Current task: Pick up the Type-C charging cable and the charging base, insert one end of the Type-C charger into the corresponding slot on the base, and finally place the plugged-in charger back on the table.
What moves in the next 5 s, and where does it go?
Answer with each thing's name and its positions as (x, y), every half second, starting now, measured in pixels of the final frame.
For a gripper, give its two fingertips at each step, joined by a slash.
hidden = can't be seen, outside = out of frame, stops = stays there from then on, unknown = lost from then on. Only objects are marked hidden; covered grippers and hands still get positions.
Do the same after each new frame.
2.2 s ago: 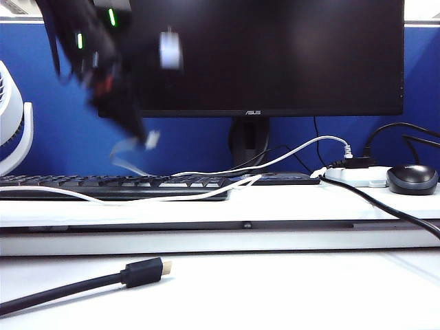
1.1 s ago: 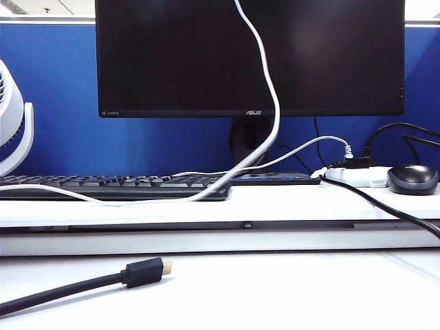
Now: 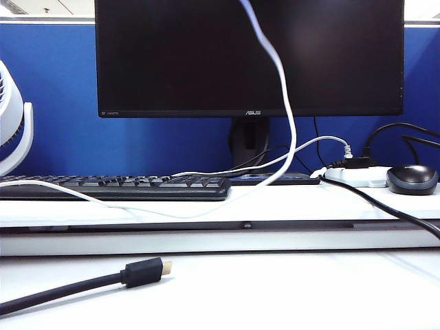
white charging cable: (239, 197) (230, 196) (233, 196) (228, 192) (224, 188) (224, 187) (218, 183) (222, 185) (224, 186) stops
white charger block: hidden hidden hidden (308, 3) (296, 82) (279, 167) (276, 178) (279, 178) (287, 179) (300, 180) (300, 180)
robot's right gripper: outside outside outside outside (275, 123)/(297, 126) (269, 157)/(315, 159) (250, 150)/(277, 157) (227, 148)/(254, 159) (258, 161)/(287, 165) (276, 151)/(308, 151) (286, 169)/(322, 168)

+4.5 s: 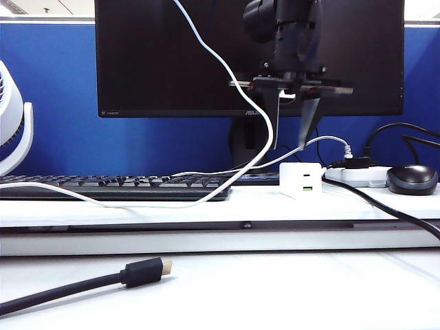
white charger block: (300, 180) (300, 180) (279, 172) (227, 156) (250, 171) (279, 179) (272, 179) (265, 179) (246, 167) (200, 150) (191, 157)
robot's right gripper: (276, 151)/(307, 152) (285, 168)/(321, 167) (260, 174)/(283, 181) (206, 151)/(225, 167) (247, 179)/(293, 198) (265, 178)/(310, 191) (271, 164)/(305, 173) (237, 155)/(296, 177) (247, 176)/(269, 184) (177, 124)/(191, 142) (178, 150)/(201, 176)

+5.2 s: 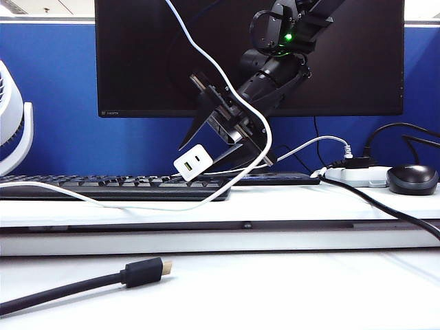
white charging cable: (227, 185) (227, 185) (226, 184) (227, 185) (228, 187) (228, 188) (228, 188) (224, 180) (346, 217) (340, 219) (328, 218)
white charger block: (193, 162) (202, 167) (206, 168) (206, 168) (206, 168) (206, 168) (209, 169) (211, 124) hidden hidden hidden
robot's right gripper: (179, 151)/(202, 176) (184, 146)/(213, 175) (211, 140)/(243, 163) (187, 142)/(228, 157) (186, 147)/(234, 160) (179, 163)/(232, 177) (189, 175)/(222, 183) (178, 140)/(206, 156) outside outside outside

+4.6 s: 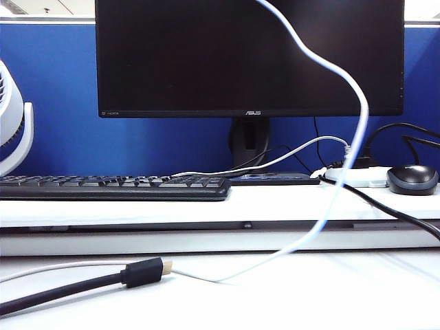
white charging cable: (327, 216) (329, 218) (331, 220) (332, 221) (332, 220) (330, 220) (327, 219) (328, 219) (331, 220) (339, 221) (347, 223)

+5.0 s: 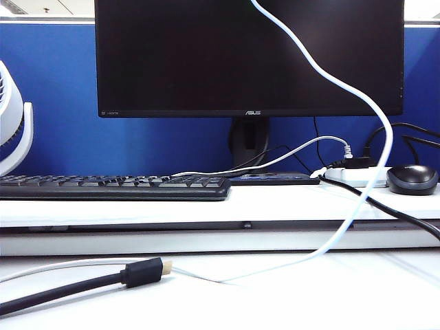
white charging cable: (347, 223) (354, 223) (358, 223) (367, 226) (398, 224) (339, 180) (230, 290) (230, 292) stops
white charger block: hidden hidden hidden hidden hidden (274, 44) (279, 153) (282, 173) (278, 182) (273, 182) (271, 183)
robot's right gripper: outside outside outside outside outside (253, 55)/(279, 70) (263, 165)/(292, 172) (268, 182)/(297, 187) (263, 179)/(303, 186) (274, 127)/(282, 129) outside

